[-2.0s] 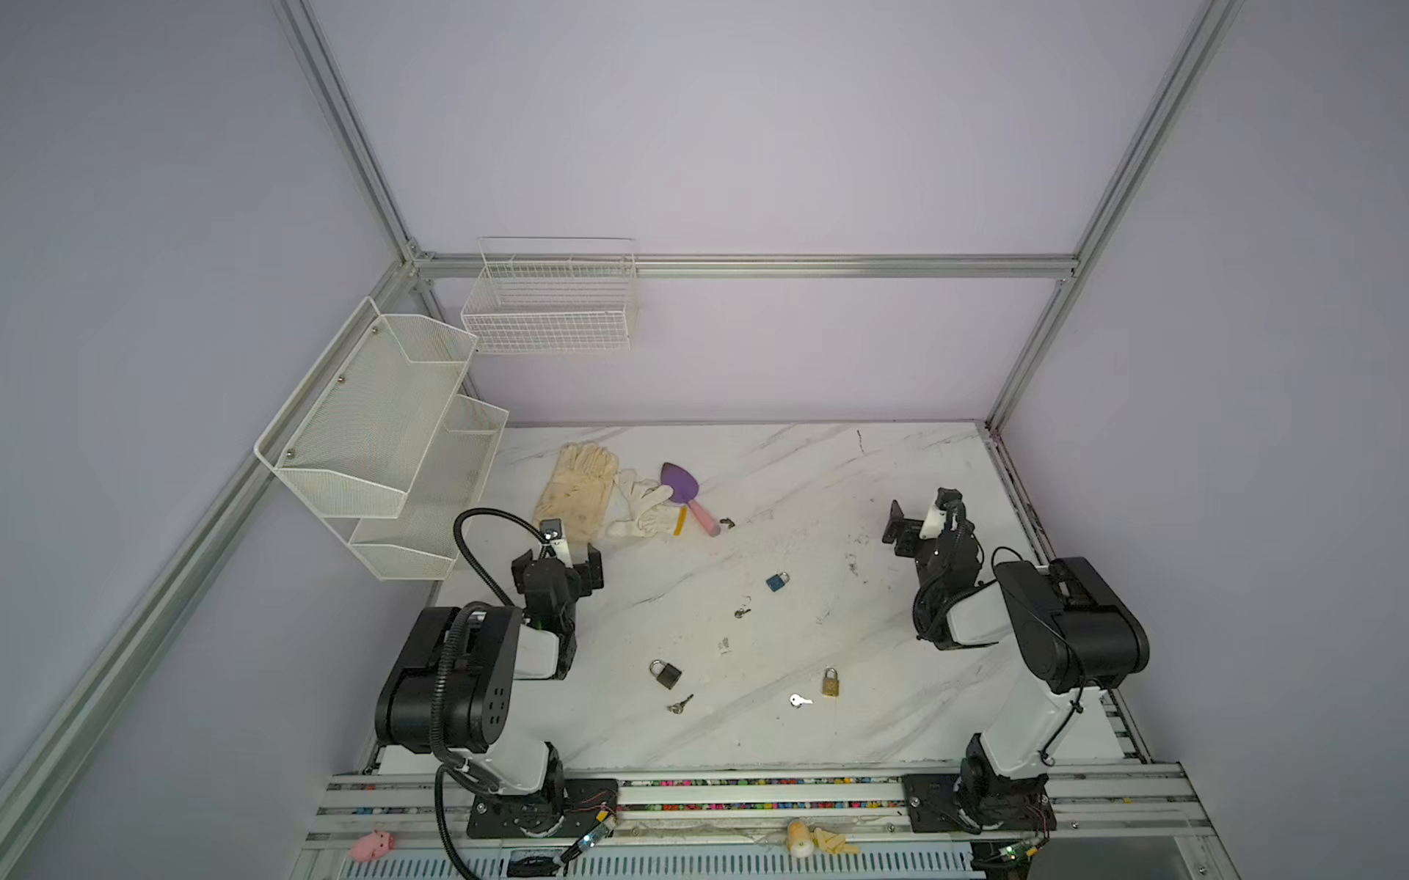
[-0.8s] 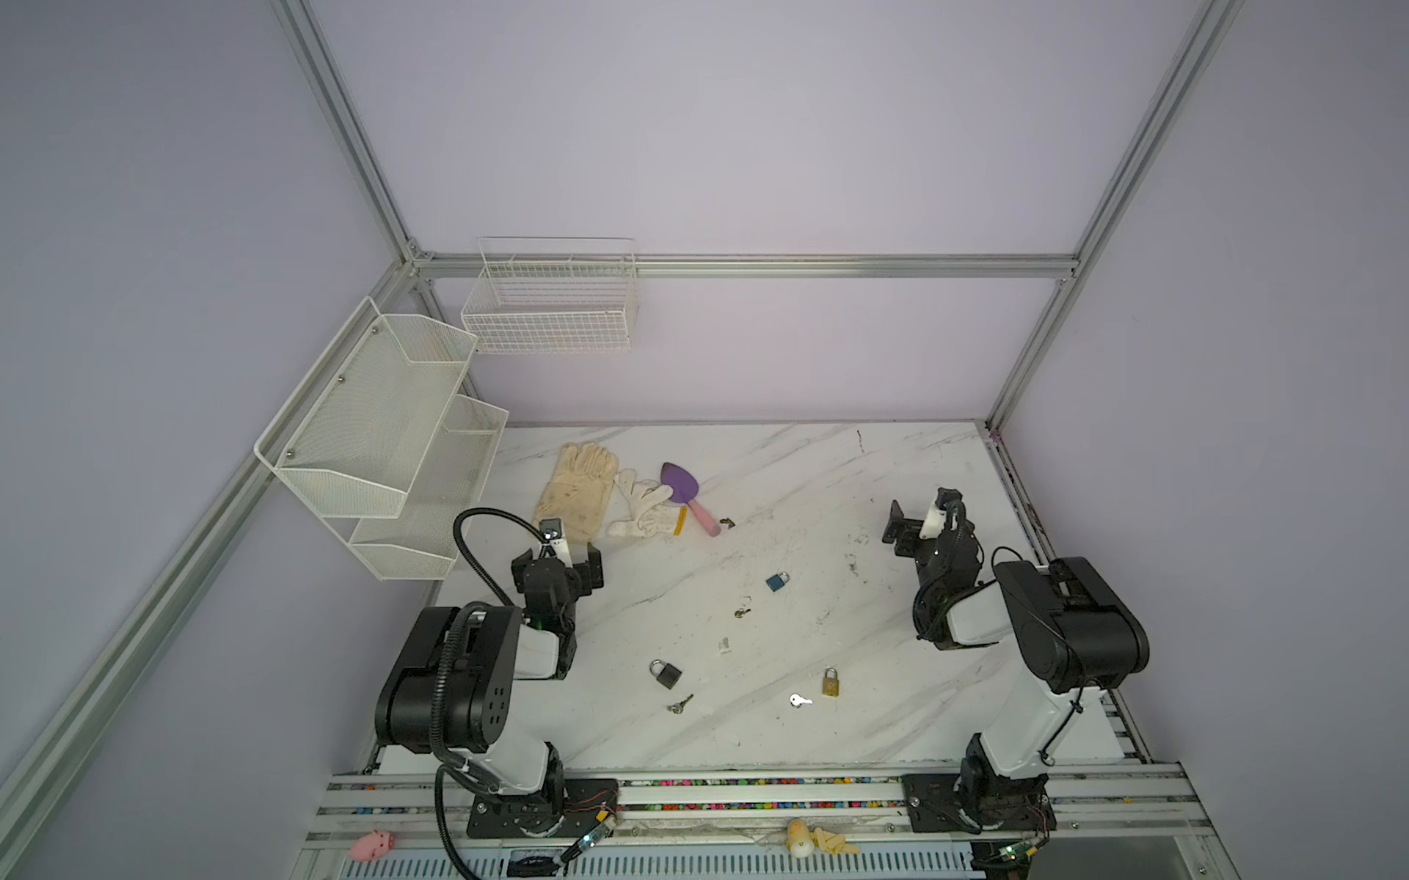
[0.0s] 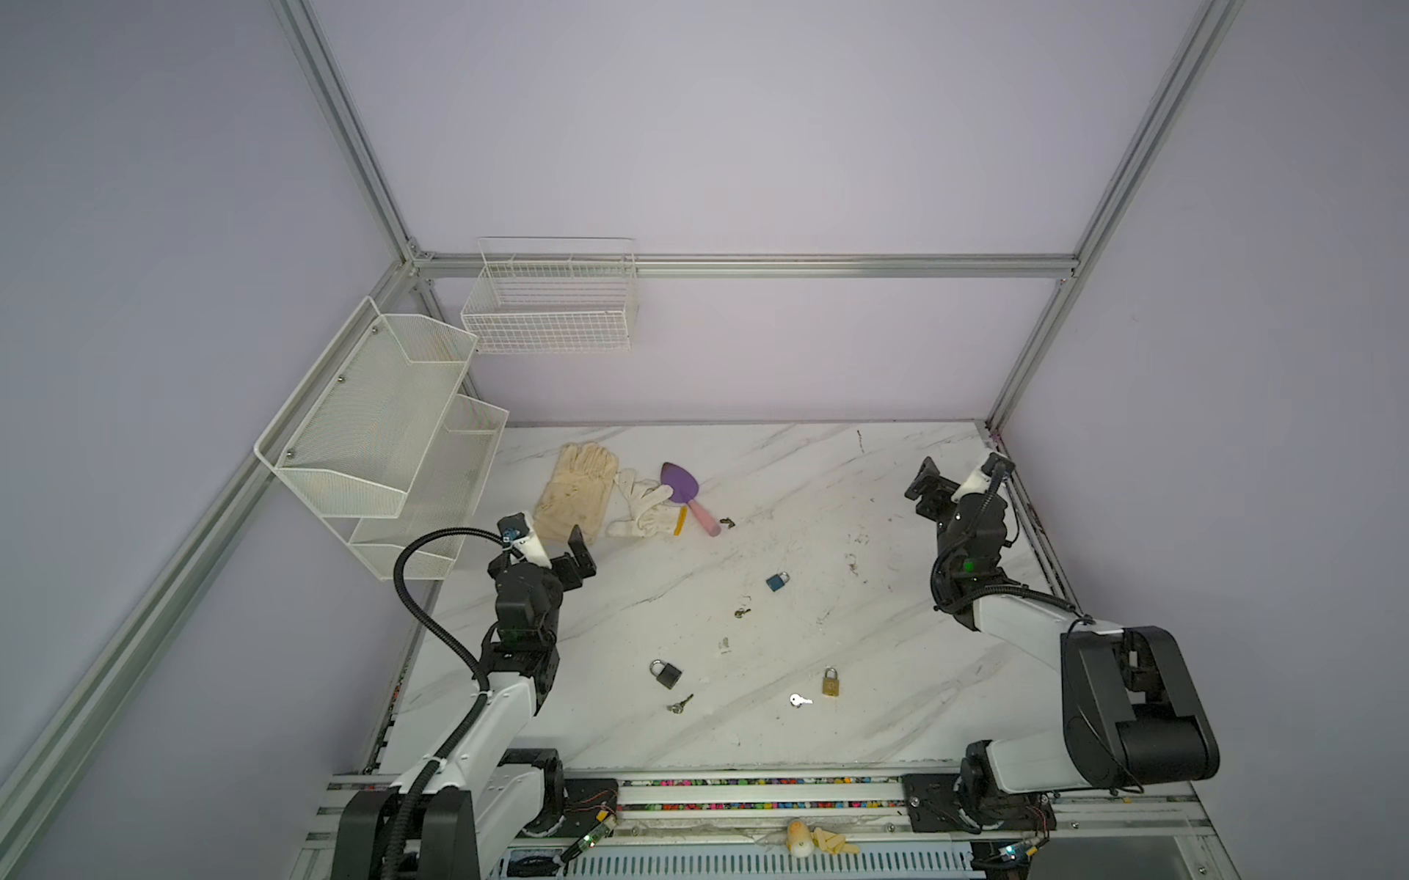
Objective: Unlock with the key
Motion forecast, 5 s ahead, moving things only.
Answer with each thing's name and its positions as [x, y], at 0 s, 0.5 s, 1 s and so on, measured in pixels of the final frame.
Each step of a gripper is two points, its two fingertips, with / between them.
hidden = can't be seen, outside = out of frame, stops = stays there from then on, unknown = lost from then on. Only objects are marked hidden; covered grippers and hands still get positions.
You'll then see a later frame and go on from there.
robot's left gripper: [520, 544]/[577, 529] [530, 568]/[576, 539] [568, 602]/[608, 574] [573, 632]/[613, 599] [570, 642]/[610, 606] [567, 645]/[609, 608] [574, 647]/[615, 611] [595, 648]/[640, 617] stops
robot's right gripper: [928, 460]/[978, 481] [905, 473]/[945, 502] [761, 538]/[809, 545] [682, 661]/[735, 644] [665, 694]/[719, 671] [669, 707]/[721, 679] [711, 714]/[762, 683] [701, 706]/[747, 678] [699, 703]/[717, 692] [703, 706]/[712, 700] [703, 701]/[706, 700]

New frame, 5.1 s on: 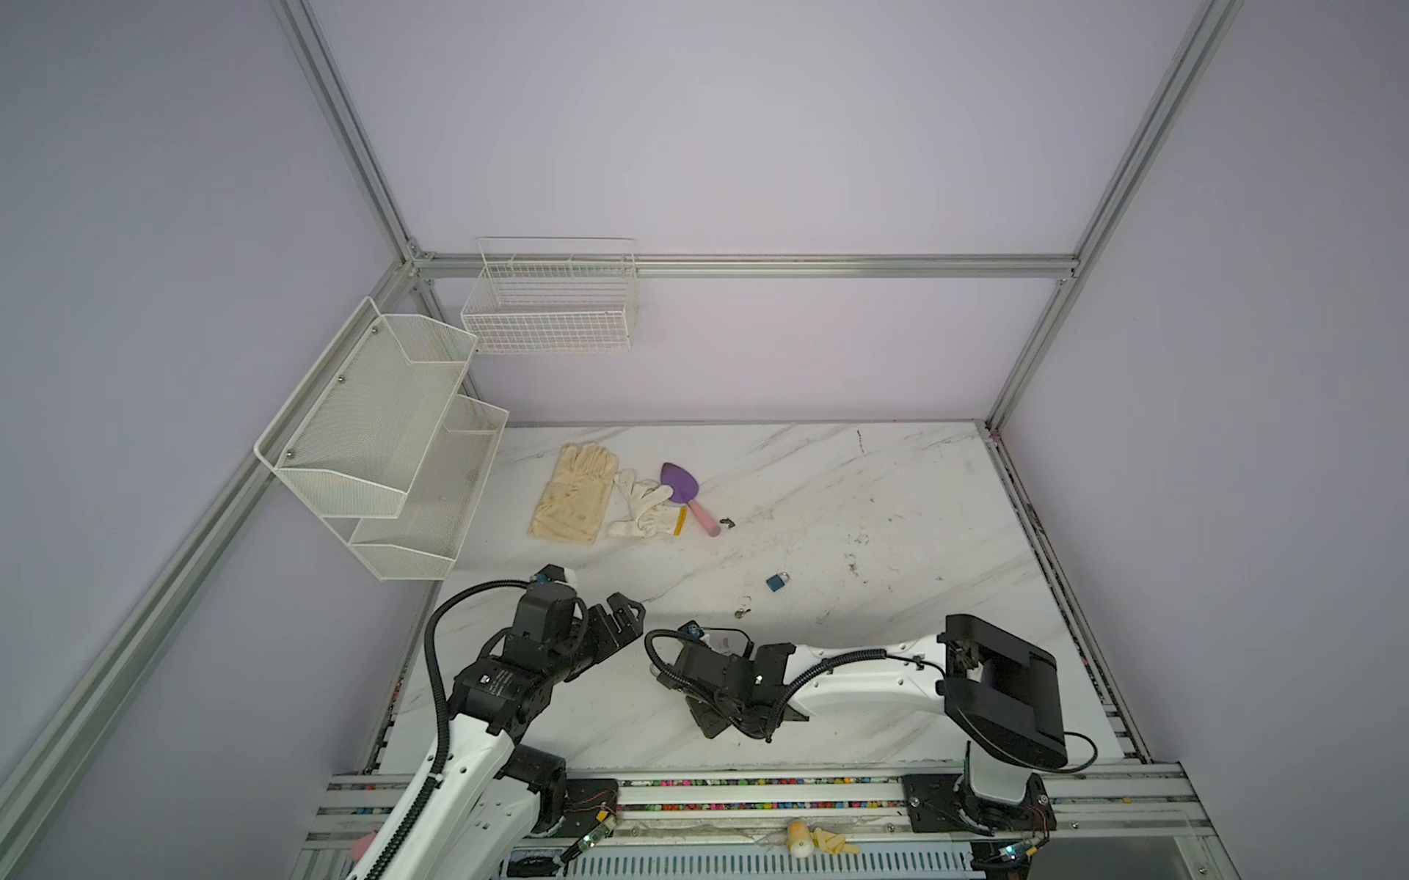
dark metal key: hidden hidden [707, 625] [709, 616] [711, 609] [708, 606] [705, 601] [699, 590] [705, 567] [718, 545] [721, 544]
robot's left gripper: [598, 640]/[643, 609] [621, 631]/[660, 608] [684, 594]/[705, 588] [699, 591]/[711, 589] [707, 591]/[715, 590] [709, 588]/[710, 588] [700, 580]/[701, 580] [696, 574]/[697, 574] [701, 548]/[702, 548] [721, 534]/[722, 534] [724, 532]/[725, 533]
robot's right gripper: [706, 700]/[708, 698] [704, 658]/[706, 657] [712, 629]/[713, 627] [713, 621]/[715, 620] [714, 612]/[715, 611] [713, 610]/[715, 609] [708, 605]/[726, 596] [733, 575]/[754, 566] [728, 575]/[738, 565] [723, 566]/[728, 557] [724, 563]/[726, 556]

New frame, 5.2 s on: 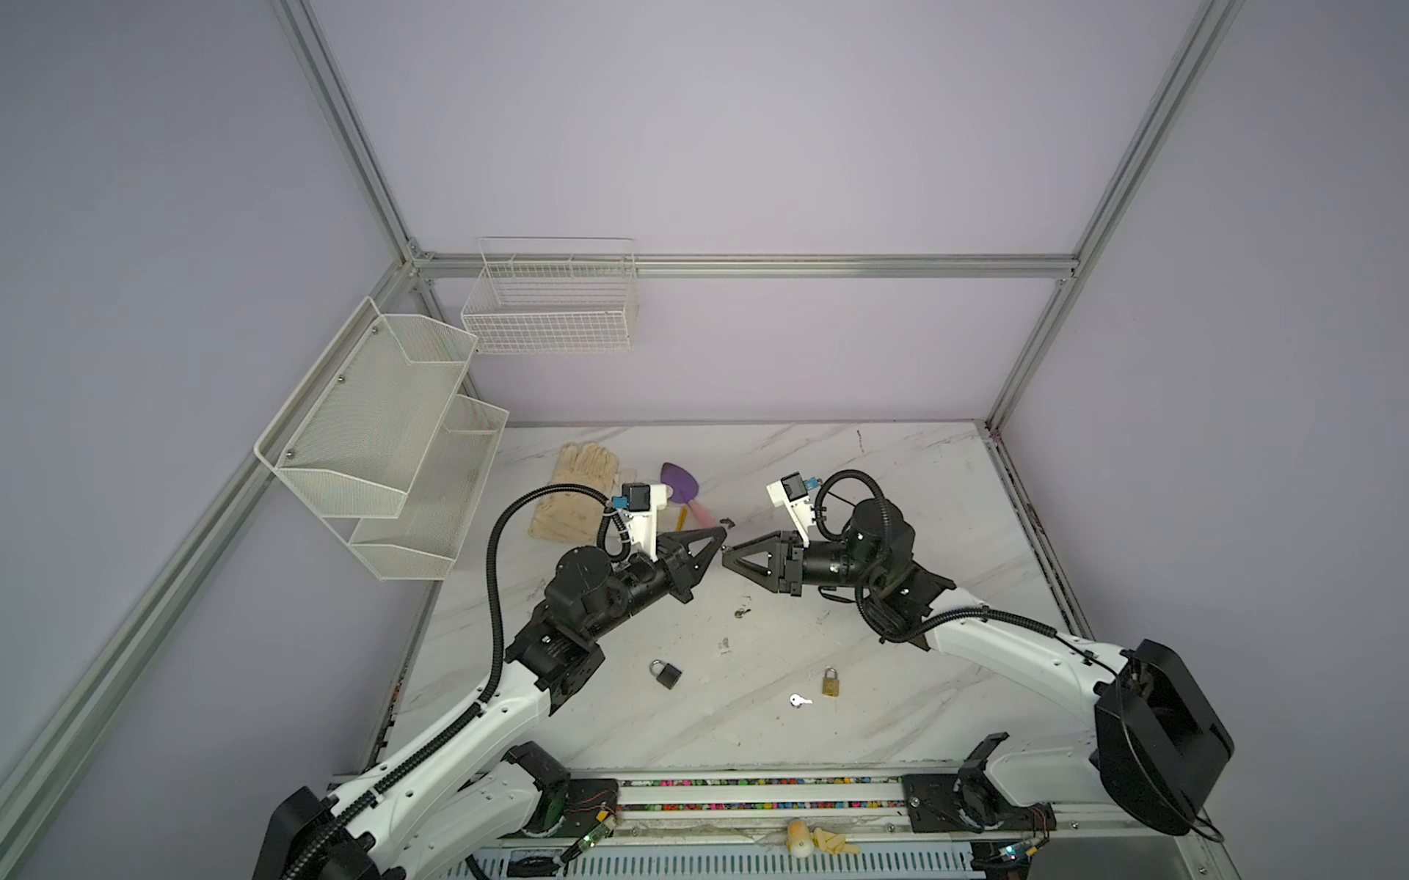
dark metal key: [722, 543] [724, 542] [724, 541] [728, 543] [748, 554] [758, 572] stops
robot's left gripper: [723, 531]/[724, 532] [724, 529]/[725, 530] [724, 528]/[725, 529] [709, 527]/[726, 533] [685, 589]/[712, 581] [660, 673]/[697, 658] [662, 685]/[694, 667] [659, 686]/[686, 672] [660, 676]/[684, 667] stops
robot's right gripper: [724, 562]/[726, 557] [724, 558]/[725, 554] [724, 556]/[725, 554] [728, 553]/[729, 552] [756, 565]/[758, 564] [766, 589]/[769, 588] stops

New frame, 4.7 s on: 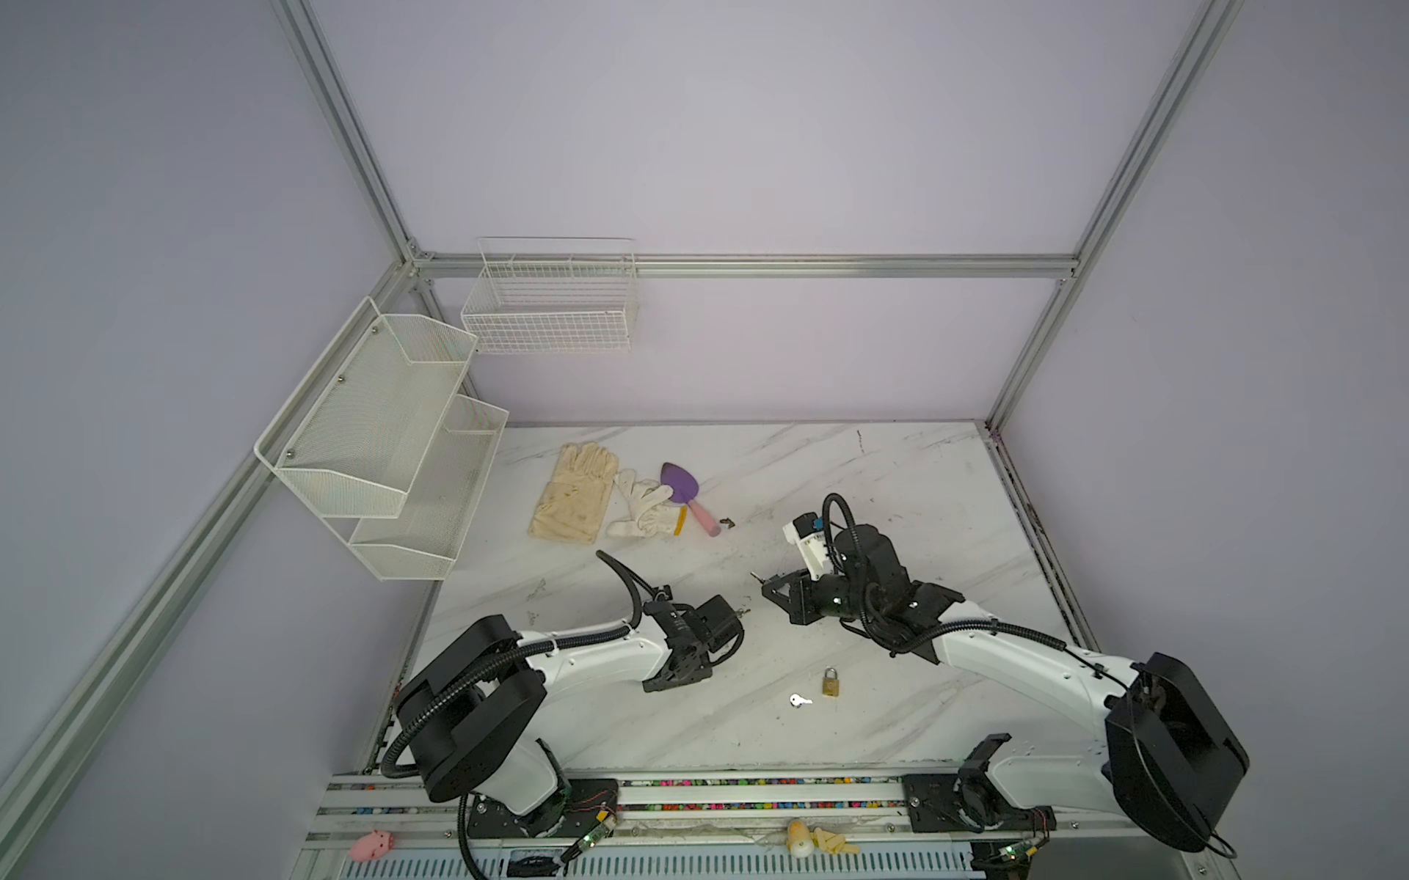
dark metal key: [757, 579] [760, 565] [727, 579] [691, 594] [684, 583] [677, 583] [678, 579] [678, 575] stops
robot's left gripper: [665, 672]/[681, 668] [662, 645]/[678, 638] [655, 596]/[668, 586] [658, 570]/[668, 557] stops
robot's right gripper: [764, 591]/[766, 590] [764, 580]/[766, 579] [723, 597]/[726, 596] [695, 608]/[698, 608] [683, 594]/[685, 593] [678, 594]/[681, 594] [681, 594]/[684, 593] [677, 587]/[681, 586] stops

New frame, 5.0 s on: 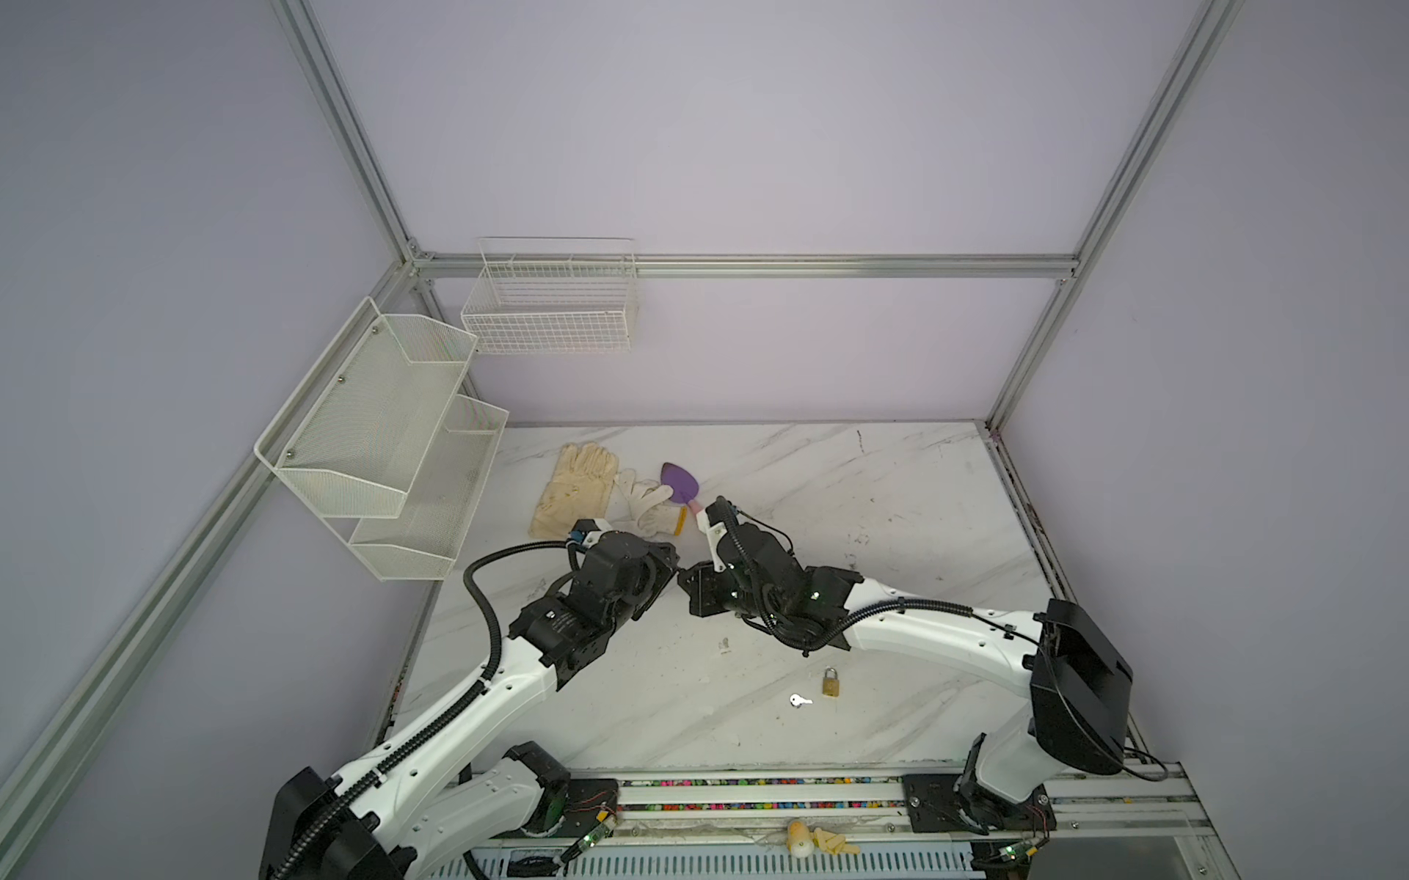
black padlock: [665, 548] [665, 547] [663, 540] [663, 534] [667, 533] [659, 539] [673, 547] [687, 555] stops
robot's left gripper: [664, 563]/[673, 551] [665, 564]/[674, 552] [668, 552]/[676, 540] [669, 546]/[678, 535] [671, 543]/[681, 533] [655, 548]/[668, 541] [665, 545]/[681, 550] [683, 548]/[697, 558] stops
robot's right gripper: [677, 579]/[680, 579] [672, 573]/[676, 572] [672, 564]/[674, 564] [673, 561]/[675, 562] [680, 558]/[682, 559] [693, 543]/[715, 541] [712, 525]/[744, 514] [692, 521]/[727, 506] stops

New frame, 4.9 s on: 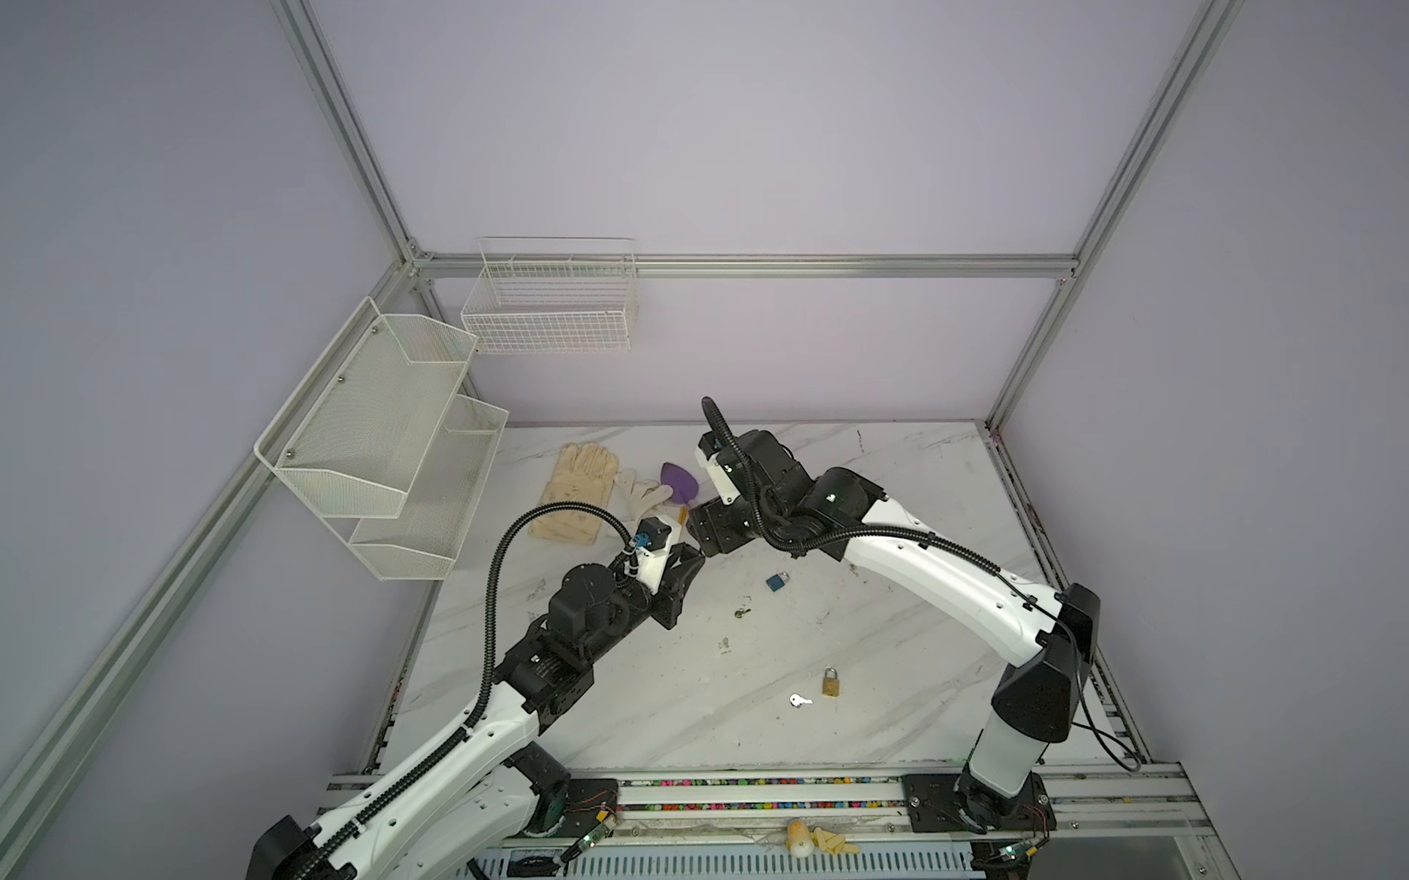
black padlock: [694, 557] [696, 557] [699, 557] [702, 559] [704, 557] [699, 552] hidden hidden [645, 613] stops
robot's left gripper: [687, 547]/[701, 557] [687, 547]/[701, 557] [691, 547]/[705, 558] [695, 550]/[708, 561] [694, 548]/[708, 559] [692, 545]/[706, 556] [664, 574]/[679, 577] [650, 590]/[665, 589] [639, 603]/[653, 601] [630, 599]/[658, 592] [627, 566]/[658, 555]
robot's right gripper: [689, 527]/[731, 506] [704, 532]/[744, 512] [714, 530]/[754, 509] [704, 532]/[742, 509] [715, 533]/[753, 511] [720, 543]/[757, 520] [747, 525]/[790, 510] [748, 535]/[791, 527] [753, 542]/[796, 536] [738, 558]/[782, 554] [737, 611]/[769, 614]

